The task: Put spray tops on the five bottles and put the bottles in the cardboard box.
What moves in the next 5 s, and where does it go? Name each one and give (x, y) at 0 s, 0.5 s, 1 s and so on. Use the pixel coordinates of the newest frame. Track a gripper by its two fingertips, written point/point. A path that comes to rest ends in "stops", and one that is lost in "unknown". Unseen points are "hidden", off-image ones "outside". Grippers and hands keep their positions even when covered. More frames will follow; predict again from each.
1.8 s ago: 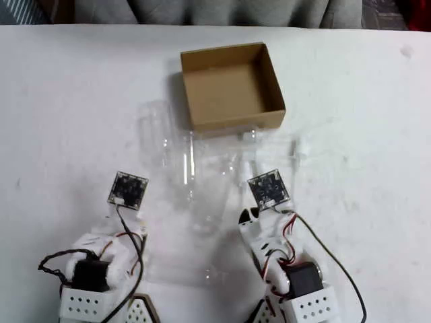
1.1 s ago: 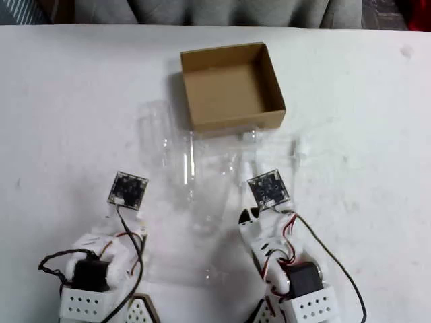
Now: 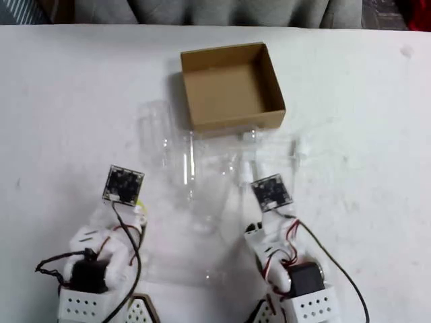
clear plastic bottle: (185, 271) (185, 271) (185, 271) (185, 271) (185, 271) (188, 269) (191, 266) (185, 236) (168, 218) (147, 210) (148, 208)
left gripper: (131, 197)/(139, 200) (145, 196)/(151, 203) (164, 240)/(166, 254) (171, 264)/(169, 300) (185, 260)/(189, 293) (188, 258)/(191, 288) (191, 257)/(193, 283) (183, 226)/(196, 245) (162, 208)/(183, 220) (138, 200)/(167, 206) (138, 196)/(179, 205)
right gripper: (252, 224)/(260, 222) (289, 208)/(296, 209) (293, 207)/(300, 208) (296, 204)/(303, 205) stops

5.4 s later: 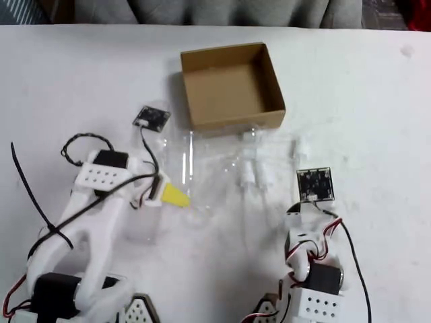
clear plastic bottle: (148, 207) (146, 207) (143, 208) (142, 208) (142, 208) (142, 208) (142, 208) (142, 208) (141, 202) (149, 178) (165, 145)
white spray top: (265, 186) (265, 186) (265, 186) (265, 186) (265, 186) (265, 186) (266, 186) (269, 181) hidden hidden (289, 61)
white spray top: (246, 186) (246, 186) (246, 186) (246, 186) (246, 186) (246, 186) (240, 185) stops
left gripper: (139, 194)/(189, 203) (136, 197)/(175, 206) (134, 199)/(165, 207) (134, 199)/(164, 207) (134, 199)/(164, 207) (134, 199)/(164, 207) (134, 199)/(164, 207) (134, 199)/(164, 207) (132, 192)/(162, 200) (142, 167)/(173, 174) (159, 132)/(193, 138)
right gripper: (298, 203)/(305, 203) (298, 203)/(305, 203) (299, 202)/(306, 203) (286, 192)/(293, 191) (272, 186)/(284, 183) (260, 181)/(281, 177) (253, 179)/(277, 174) (257, 177)/(274, 172) (267, 185)/(281, 182) (275, 140)/(294, 140) (280, 55)/(308, 58)

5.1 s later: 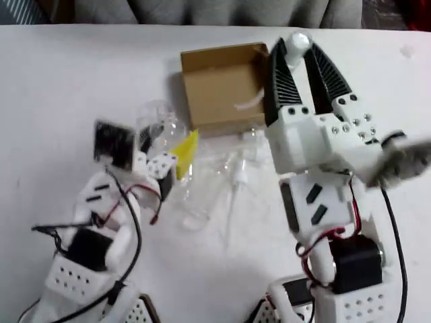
clear plastic bottle: (168, 138) (171, 146) (174, 154) (177, 161) (177, 161) (177, 161) (175, 159) (167, 147) (159, 134) (157, 132) (164, 141)
white spray top: (289, 61) (251, 62) (213, 63) (176, 64) (178, 88) (181, 113) (181, 130) (167, 115) (154, 101) (152, 98) (162, 108)
left gripper: (162, 124)/(197, 131) (165, 130)/(200, 142) (167, 136)/(202, 153) (170, 141)/(204, 164) (169, 141)/(204, 164) (169, 141)/(204, 164) (167, 140)/(201, 160) (158, 133)/(192, 145) (149, 127)/(182, 129) (147, 125)/(180, 126) (156, 134)/(187, 137)
right gripper: (281, 38)/(310, 42) (239, 42)/(268, 40) (197, 45)/(225, 39) (155, 48)/(182, 37) (161, 78)/(186, 69) (168, 107)/(190, 101) (174, 135)/(194, 131) (179, 161)/(195, 156) (185, 187)/(196, 180) (158, 192)/(170, 186) (160, 191)/(173, 182)

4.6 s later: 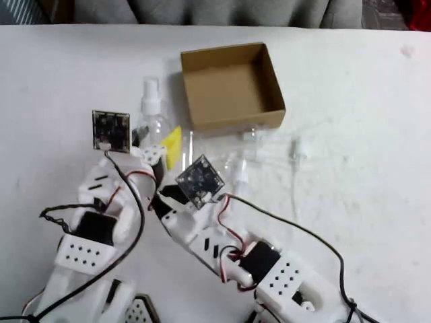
cardboard box: (232, 89) (232, 89) (232, 89) (232, 89) (232, 89) (232, 89) (232, 89) (229, 90) (222, 101) (217, 113) (212, 123)
clear plastic bottle: (157, 132) (166, 143) (165, 142) (157, 139) (142, 134) (130, 130) stops
white spray top: (152, 98) (164, 110) (160, 112) (149, 109) (131, 105) (118, 101) stops
white spray top: (238, 184) (238, 184) (238, 184) hidden hidden (238, 184) (238, 184) (238, 186) (242, 196) (244, 211) (247, 224)
white spray top: (259, 135) (259, 135) (259, 135) (259, 135) (259, 135) (259, 135) (259, 135) (259, 138) (259, 157) (258, 170) (256, 180)
white spray top: (260, 155) (260, 155) (260, 155) (260, 155) (260, 155) (260, 155) (260, 155) (260, 156) (263, 170) (265, 182) (264, 192)
clear plastic bottle: (159, 137) (159, 137) (159, 137) (159, 137) (159, 137) (159, 137) (159, 137) (159, 137) (157, 137) (151, 137) (145, 137)
clear plastic bottle: (185, 170) (185, 170) (185, 170) (185, 170) (185, 170) (185, 170) (185, 170) (185, 170) (181, 174) (175, 186) (169, 201)
clear plastic bottle: (209, 192) (209, 192) (209, 192) (209, 192) (209, 192) (209, 192) (209, 192) (209, 192) (209, 200) (209, 210) (209, 222)
clear plastic bottle: (214, 147) (214, 147) (214, 147) (214, 147) (214, 147) (214, 147) (214, 147) (214, 148) (212, 160) (210, 173) (208, 185)
left gripper: (147, 125)/(180, 126) (158, 137)/(189, 140) (158, 135)/(190, 139) (149, 134)/(181, 136) (132, 129)/(165, 127) (120, 124)/(153, 119) stops
right gripper: (151, 192)/(164, 186) (162, 190)/(175, 181) (166, 183)/(178, 174) (184, 175)/(194, 166) (225, 145)/(238, 136) (264, 113)/(287, 108) (271, 109)/(298, 106) (268, 113)/(290, 111) (258, 128)/(270, 124) (253, 143)/(262, 140) (247, 154)/(257, 151)

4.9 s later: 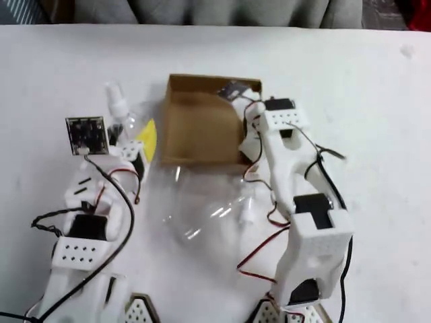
clear plastic bottle: (131, 131) (131, 131) (143, 105) (155, 79) (181, 71) (192, 75) (192, 82) (192, 83) (191, 83) (191, 85) (193, 87)
white spray top: (117, 102) (117, 102) (129, 73) (140, 45) (171, 42) (186, 50) (188, 55) (189, 57) (187, 55) (189, 56) (195, 59)
white spray top: (246, 222) (248, 230) (248, 230) (248, 230) (250, 230) stops
white spray top: (256, 178) (255, 188) stops
white spray top: (265, 190) (263, 199) stops
clear plastic bottle: (209, 220) (208, 227) (207, 229) (206, 231) (206, 233) stops
left gripper: (121, 124)/(153, 119) (121, 124)/(153, 119) (132, 97)/(165, 94) (144, 71)/(177, 68) (171, 62)/(201, 62) (182, 65)/(212, 66) (181, 72)/(209, 73) (181, 73)/(208, 74) (179, 73)/(208, 75) (176, 75)/(215, 81) (172, 79)/(223, 90)
right gripper: (247, 154)/(257, 151) (247, 154)/(257, 151) (261, 181)/(271, 178) (275, 209)/(285, 205) stops

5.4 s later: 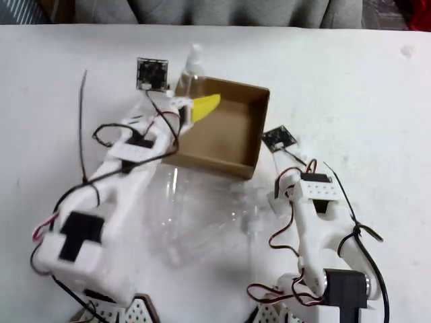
clear plastic bottle: (193, 87) (193, 87) (192, 87) (190, 87) (204, 91) (221, 103) (209, 114) (209, 110) stops
white spray top: (195, 59) (195, 59) (194, 59) (186, 57) (212, 74) (258, 115) (239, 145) stops
left gripper: (166, 85)/(220, 96) (121, 108)/(178, 115) (115, 103)/(168, 104) (122, 101)/(169, 106) (124, 96)/(171, 103) (137, 91)/(186, 102) (154, 98)/(203, 114) (154, 101)/(166, 108) (134, 146)/(145, 153) (121, 188)/(131, 192) (119, 189)/(129, 192)
right gripper: (277, 211)/(288, 207) (277, 211)/(288, 207) (277, 211)/(288, 207) (277, 211)/(288, 207) (277, 211)/(288, 207) (277, 211)/(288, 207) (277, 211)/(288, 207) (277, 211)/(288, 207) (277, 211)/(288, 207) (280, 194)/(290, 191) (283, 170)/(293, 167)

